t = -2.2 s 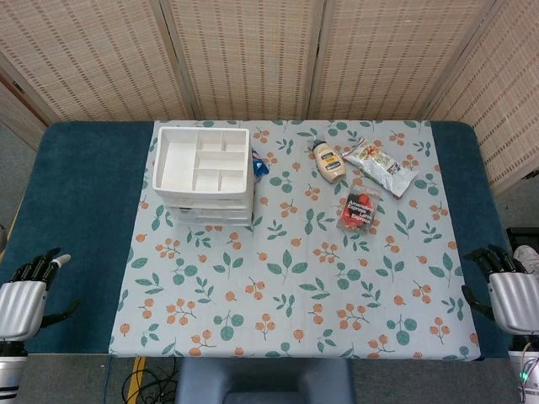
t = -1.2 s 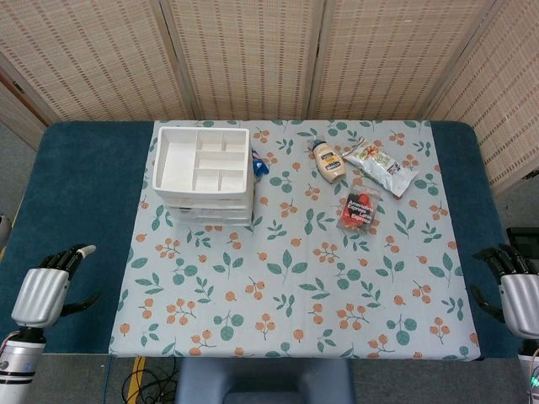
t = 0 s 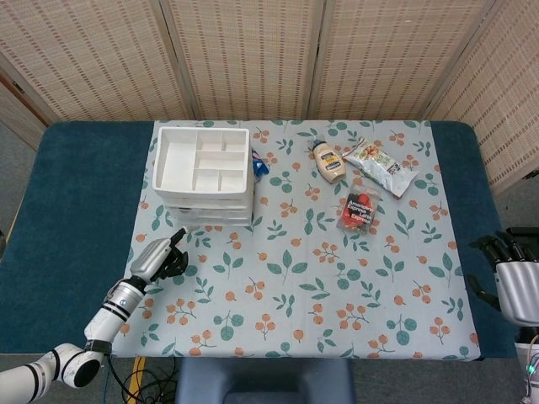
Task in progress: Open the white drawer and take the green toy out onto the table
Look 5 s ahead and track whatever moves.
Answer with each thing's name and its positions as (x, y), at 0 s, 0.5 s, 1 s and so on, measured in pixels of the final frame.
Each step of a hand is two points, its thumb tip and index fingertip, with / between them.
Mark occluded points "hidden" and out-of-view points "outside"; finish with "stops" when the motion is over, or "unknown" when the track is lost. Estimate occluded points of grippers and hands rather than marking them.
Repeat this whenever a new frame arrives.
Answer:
left robot hand: (185, 253)/(195, 227) (204, 251)/(212, 226) (205, 244)/(205, 219) (206, 241)/(206, 217) (208, 237)/(208, 215) (211, 235)/(211, 214) (211, 234)/(212, 215) (210, 235)/(211, 217) (209, 240)/(212, 222) (209, 243)/(213, 226) (201, 246)/(201, 228)
right robot hand: (469, 275)/(470, 245) (470, 273)/(471, 242) (473, 273)/(475, 242) (476, 273)/(478, 242) (478, 273)/(480, 242) (479, 273)/(481, 243) (480, 274)/(482, 244) (481, 274)/(482, 244) (480, 274)/(482, 244) stops

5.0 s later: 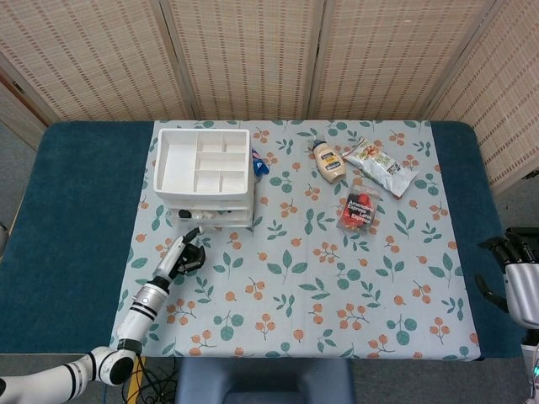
clear plastic drawer: (211, 198) (211, 198) (211, 198) (211, 198) (211, 200) (211, 207) (212, 215) (213, 221) (214, 227) (216, 231) (216, 233)
green toy: hidden hidden hidden hidden hidden (221, 212) (221, 219) (224, 225) (225, 230) (227, 235) (228, 237)
left robot hand: (202, 247)/(202, 229) (185, 232)/(191, 217) (188, 231)/(191, 216) (192, 231)/(194, 215) (196, 233)/(198, 217) (197, 238)/(199, 223) (198, 246)/(201, 233) (198, 252)/(203, 238) (199, 259)/(204, 244) (200, 264)/(205, 248) (201, 266)/(206, 250)

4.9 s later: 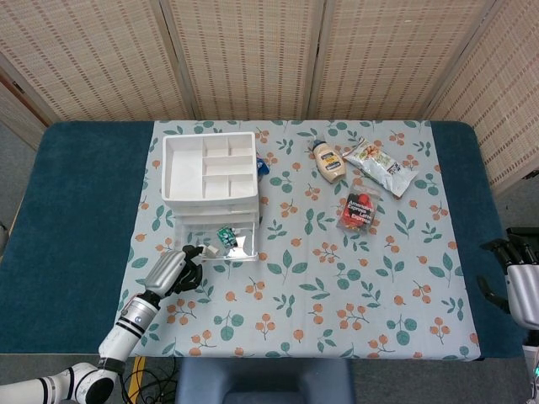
left robot hand: (200, 266)/(206, 250) (201, 268)/(207, 252) (204, 272)/(204, 251) (203, 261)/(200, 234) (206, 242)/(211, 220) (211, 244)/(223, 224) (215, 250)/(231, 229) (219, 248)/(237, 231) stops
right robot hand: (479, 276)/(480, 246) (479, 276)/(480, 246) (479, 276)/(480, 246) (481, 274)/(483, 244) (489, 270)/(492, 239) (497, 271)/(501, 239) (500, 275)/(504, 243) (502, 276)/(507, 244) (504, 277)/(509, 245) stops

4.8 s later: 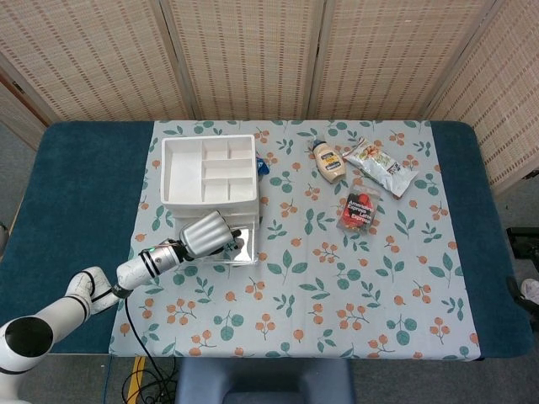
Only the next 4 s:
green toy: (228, 242) (228, 241) (220, 237) (200, 264) (207, 289) (211, 293) stops
left robot hand: (223, 248)/(239, 234) (224, 247)/(239, 233) (215, 244)/(228, 227) (195, 272)/(208, 256) (201, 296)/(216, 282) (206, 298)/(223, 280) (179, 265)/(187, 241) (113, 253)/(111, 223) (81, 274)/(73, 240)
right robot hand: (509, 278)/(513, 245) (509, 277)/(513, 245) (504, 274)/(509, 242) (500, 273)/(505, 241) (503, 276)/(508, 244) (506, 277)/(511, 245) (504, 276)/(508, 244) (495, 277)/(496, 247) (472, 281)/(473, 251)

